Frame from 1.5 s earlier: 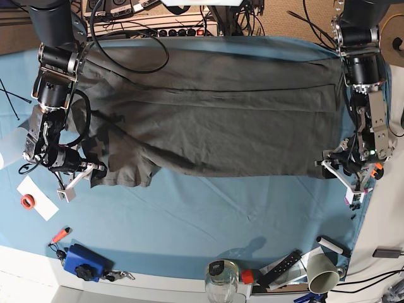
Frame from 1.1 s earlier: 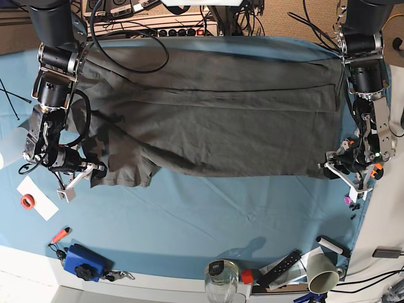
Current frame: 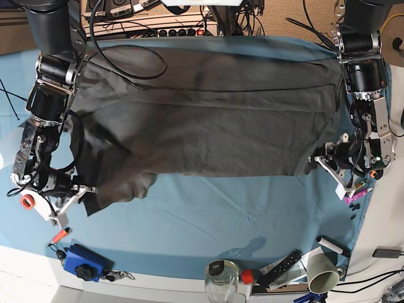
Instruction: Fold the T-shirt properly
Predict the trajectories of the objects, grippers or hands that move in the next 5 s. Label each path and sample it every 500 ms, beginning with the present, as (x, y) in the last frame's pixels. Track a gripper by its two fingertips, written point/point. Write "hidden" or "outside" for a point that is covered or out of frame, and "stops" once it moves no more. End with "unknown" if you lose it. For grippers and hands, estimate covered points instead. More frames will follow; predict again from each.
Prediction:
dark grey T-shirt: (198, 115) (196, 111) (193, 106) (190, 98) (190, 93) (189, 88) stops
robot's left gripper: (317, 162)/(316, 162) (329, 162)/(328, 162) (332, 153)/(332, 153) (343, 136)/(343, 136) (342, 116)/(341, 116) (342, 107)/(341, 107) (344, 97)/(343, 97) (343, 87)/(342, 87) (351, 89)/(336, 85) (343, 96)/(327, 93) (338, 86)/(324, 86)
robot's right gripper: (93, 189)/(93, 189) (82, 187)/(82, 186) (78, 170)/(77, 170) (69, 149)/(69, 149) (65, 121)/(65, 121) (59, 101)/(59, 101) (62, 94)/(62, 94) (65, 86)/(64, 86) (68, 82)/(62, 82) (66, 86)/(59, 87) (65, 85)/(58, 86)

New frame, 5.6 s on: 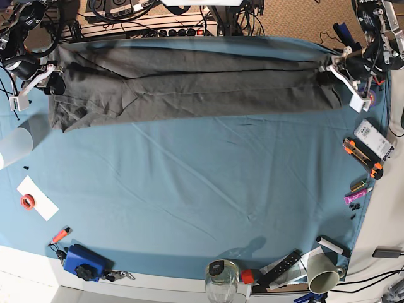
dark grey T-shirt: (187, 85) (189, 86) (162, 85) (149, 85) (143, 84) stops
robot's left gripper: (321, 81)/(319, 81) (323, 104)/(320, 103) (259, 101)/(256, 99) (190, 96)/(187, 94) (156, 91)/(154, 89) (148, 90)/(146, 88) (136, 85)/(127, 74) (157, 89)/(153, 85) (207, 85)/(206, 85) (204, 75)/(204, 74) (204, 70)/(203, 69)
robot's right gripper: (65, 85)/(58, 86) (65, 85)/(58, 85) (65, 85)/(58, 85) (64, 84)/(58, 85) (64, 84)/(57, 85) (64, 84)/(57, 84) (62, 82)/(56, 82) (63, 87)/(56, 87) (65, 92)/(58, 93) (35, 92)/(29, 91) (33, 84)/(19, 83)

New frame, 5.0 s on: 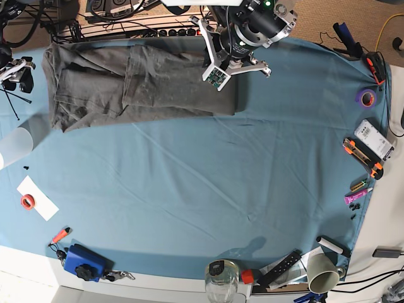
dark grey T-shirt: (140, 85) (140, 85) (140, 85) (140, 85) (140, 85) (141, 85) (140, 89) (134, 96) (109, 103) (117, 105) (136, 103)
robot's left gripper: (204, 70)/(203, 69) (204, 69)/(203, 69) (203, 69)/(202, 68) (202, 70)/(201, 70) (201, 71)/(201, 71) (201, 72)/(200, 72) (201, 73)/(200, 72) (200, 74)/(200, 73) (211, 73)/(211, 72) (227, 69)/(226, 69) (227, 64)/(226, 64)
robot's right gripper: (33, 84)/(19, 83) (52, 88)/(37, 90) (61, 90)/(51, 88) (53, 85)/(42, 82) (76, 88)/(70, 85) (87, 88)/(80, 86) (101, 89)/(99, 89) (86, 107)/(84, 107) (66, 117)/(64, 117) (87, 111)/(84, 112) (133, 110)/(131, 112)

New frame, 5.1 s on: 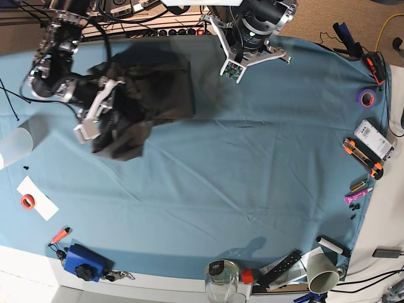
dark grey T-shirt: (140, 103) (146, 101) (149, 99) (155, 93) stops
robot's left gripper: (227, 64)/(226, 64) (227, 64)/(226, 64) (226, 63)/(226, 63) (226, 62)/(225, 62) (226, 62)/(225, 62) (226, 62)/(225, 62) (228, 64)/(227, 63) (260, 87)/(259, 87) (320, 67)/(319, 67) (313, 21)/(312, 21) outside
robot's right gripper: (141, 109)/(139, 111) (158, 102)/(151, 107) (164, 117)/(158, 123) (155, 127)/(149, 134) (147, 89)/(140, 95) (145, 75)/(139, 78) (134, 111)/(128, 115) (132, 111)/(126, 113) (92, 103)/(84, 106) (94, 31)/(87, 34) outside

